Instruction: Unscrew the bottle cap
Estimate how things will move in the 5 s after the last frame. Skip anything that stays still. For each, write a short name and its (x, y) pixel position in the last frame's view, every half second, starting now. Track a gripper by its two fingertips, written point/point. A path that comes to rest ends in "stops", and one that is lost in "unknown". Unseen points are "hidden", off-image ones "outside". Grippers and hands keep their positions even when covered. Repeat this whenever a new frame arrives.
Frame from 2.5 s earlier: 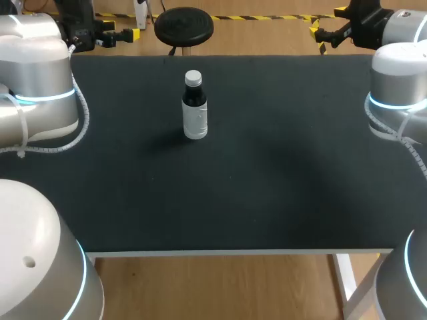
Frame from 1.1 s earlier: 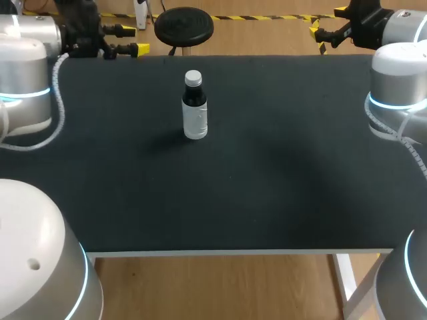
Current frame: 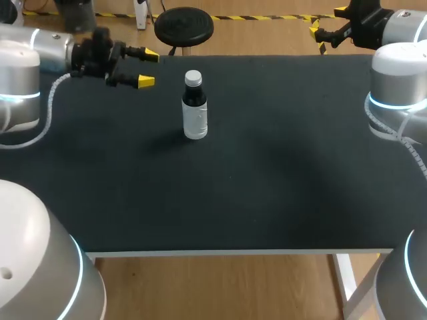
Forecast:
robot's left gripper: (159, 58)/(155, 78) (170, 67)/(166, 87) (182, 71)/(177, 91) (190, 75)/(185, 95) (199, 78)/(194, 98) (204, 79)/(199, 99) (203, 78)/(197, 98) (201, 83)/(198, 92) (201, 78)/(199, 88) stops

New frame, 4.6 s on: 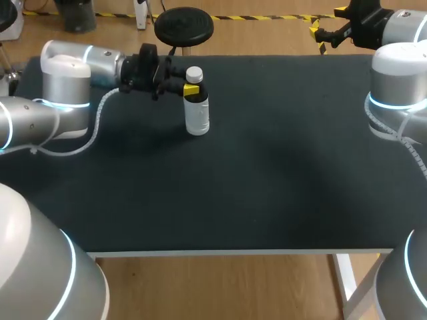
robot's right gripper: (310, 29)/(332, 12) (310, 29)/(332, 12) (310, 29)/(332, 12) (310, 29)/(332, 12) (303, 32)/(322, 13) (295, 37)/(303, 16) (281, 45)/(280, 25) (260, 52)/(256, 32) (243, 55)/(243, 35) (231, 64)/(232, 44) (230, 62)/(231, 43)

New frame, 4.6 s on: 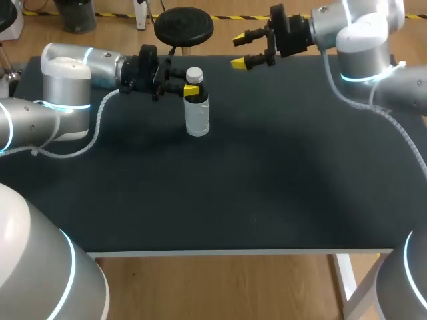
robot's right gripper: (230, 64)/(231, 44) (230, 62)/(231, 43) (221, 71)/(221, 51) (210, 74)/(209, 54) (203, 76)/(203, 56) (199, 81)/(198, 61) (193, 82)/(193, 61) (189, 84)/(190, 64) (188, 83)/(188, 62) (187, 78)/(187, 69) (190, 79)/(188, 70)

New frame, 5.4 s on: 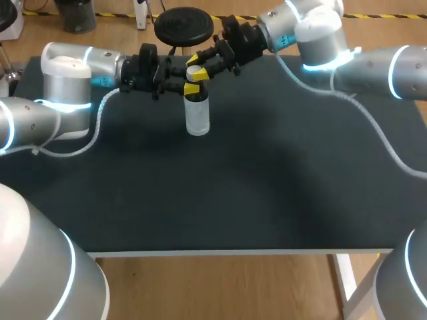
robot's right gripper: (191, 77)/(186, 68) (192, 79)/(184, 70) (195, 79)/(186, 71) (195, 80)/(185, 72) (198, 82)/(180, 65) (198, 81)/(178, 62) (193, 79)/(175, 61) (194, 83)/(178, 65) (191, 81)/(181, 61) (185, 80)/(183, 59) (185, 79)/(190, 58)

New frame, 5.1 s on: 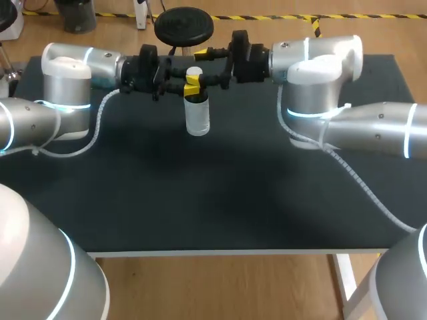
robot's right gripper: (185, 78)/(192, 58) (186, 78)/(194, 59) (186, 77)/(192, 61) (187, 75)/(189, 66) (188, 75)/(188, 66) (190, 76)/(186, 67) (193, 78)/(186, 70) (196, 79)/(187, 71) (196, 80)/(187, 72) (195, 80)/(186, 72) (202, 83)/(181, 64)

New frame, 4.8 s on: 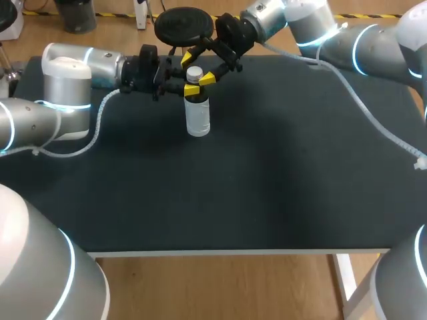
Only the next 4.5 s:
robot's right gripper: (197, 83)/(182, 68) (201, 82)/(179, 63) (196, 78)/(175, 59) (199, 78)/(182, 58) (198, 79)/(185, 59) (195, 78)/(191, 57) (191, 79)/(196, 57) (186, 79)/(196, 59) (184, 81)/(194, 62) (186, 76)/(190, 67)

